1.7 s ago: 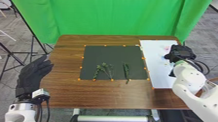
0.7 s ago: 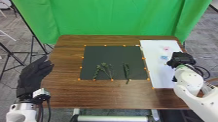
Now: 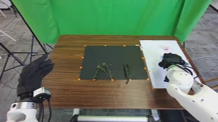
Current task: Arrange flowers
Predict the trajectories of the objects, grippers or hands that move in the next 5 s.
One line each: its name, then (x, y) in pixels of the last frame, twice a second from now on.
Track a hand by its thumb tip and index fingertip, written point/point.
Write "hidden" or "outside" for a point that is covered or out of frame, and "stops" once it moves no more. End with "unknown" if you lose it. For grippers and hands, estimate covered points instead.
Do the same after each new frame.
white flower: hidden hidden hidden hidden hidden (117, 57) (99, 59) hidden (90, 74) (88, 77) hidden
left: (51, 68)/(55, 64) (51, 68)/(55, 63) (51, 68)/(55, 63) (51, 68)/(55, 63) (50, 68)/(54, 63) (46, 69)/(50, 64) (48, 67)/(52, 63) (52, 64)/(57, 59) (54, 64)/(58, 58) stops
right: (159, 64)/(164, 63) (159, 66)/(164, 64) (159, 66)/(162, 63) (154, 61)/(157, 58) (144, 57)/(147, 54) (116, 58)/(117, 55) (96, 63)/(96, 59) (85, 74)/(85, 69) (85, 73)/(86, 69) (84, 76)/(86, 70) (80, 81)/(84, 73)

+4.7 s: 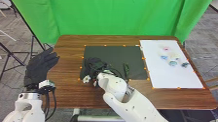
white flower: (87, 79) hidden hidden hidden hidden hidden hidden hidden (90, 75) stops
left: (56, 62)/(60, 57) (54, 64)/(58, 59) (52, 66)/(56, 61) (50, 68)/(54, 63) (50, 68)/(54, 63) (51, 67)/(55, 62) (51, 67)/(55, 62) (45, 70)/(48, 65) (40, 76)/(44, 71) (40, 75)/(45, 70) (42, 75)/(46, 70)
right: (82, 78)/(85, 70) (78, 82)/(82, 75) (75, 87)/(79, 80) (71, 91)/(76, 85) (75, 88)/(78, 82) (76, 85)/(80, 79) (77, 83)/(80, 77) (67, 74)/(71, 67) (119, 53)/(124, 48) (155, 55)/(160, 51) (173, 58)/(177, 55)

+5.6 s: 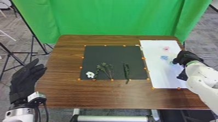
pale teal flower: (173, 63) (173, 63) hidden hidden hidden (143, 55) (112, 55) (96, 62) (96, 62) (96, 62) hidden
left: (43, 73)/(47, 68) (44, 72)/(48, 67) (44, 72)/(48, 67) (44, 72)/(48, 67) (44, 72)/(48, 67) (43, 73)/(47, 67) (42, 72)/(45, 67) (43, 70)/(47, 65) (45, 68)/(48, 63) (46, 67)/(50, 62) (47, 67)/(51, 62)
right: (173, 62)/(177, 60) (169, 66)/(173, 63) (167, 66)/(172, 64) (165, 65)/(169, 63) (166, 64)/(170, 62) (142, 56)/(144, 53) (111, 57)/(112, 53) (95, 64)/(95, 60) (95, 64)/(95, 60) (95, 64)/(95, 61) (95, 66)/(95, 62)

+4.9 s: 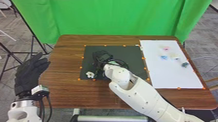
left: (47, 67)/(50, 62) (47, 66)/(51, 61) (48, 67)/(52, 62) (48, 67)/(52, 62) (48, 69)/(52, 64) (47, 71)/(51, 66) stops
right: (94, 66)/(94, 62) (95, 66)/(95, 62) (94, 66)/(94, 61) (93, 66)/(93, 59) (110, 64)/(110, 57) (139, 61)/(141, 55) (163, 58)/(167, 54) (169, 61)/(173, 57) (175, 63)/(179, 61) (180, 66)/(183, 64) (180, 68)/(184, 65)

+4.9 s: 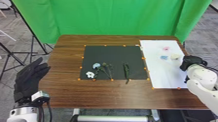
grey-blue flower: hidden hidden hidden (147, 55) (115, 57) (104, 60) (103, 63) hidden hidden (104, 63) hidden
right: (180, 68)/(184, 65) (181, 67)/(184, 64) (176, 61)/(179, 58) (146, 57)/(148, 53) (115, 59)/(115, 54) (104, 61)/(103, 57) (103, 65)/(102, 61) (103, 66)/(103, 61) (103, 64)/(104, 60) (105, 65)/(104, 60) (101, 66)/(100, 59)

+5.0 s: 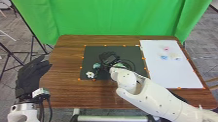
bright blue flower: (164, 58) hidden hidden (164, 58) hidden hidden hidden hidden hidden (131, 53) (123, 57)
right: (101, 66)/(100, 59) (121, 54)/(122, 48) (144, 47)/(147, 42) (171, 47)/(176, 44) (165, 52)/(170, 49) (160, 56)/(164, 54) (158, 59)/(163, 57) (160, 60)/(163, 57) (156, 56)/(159, 53) (138, 53)/(140, 50) (119, 56)/(122, 54)

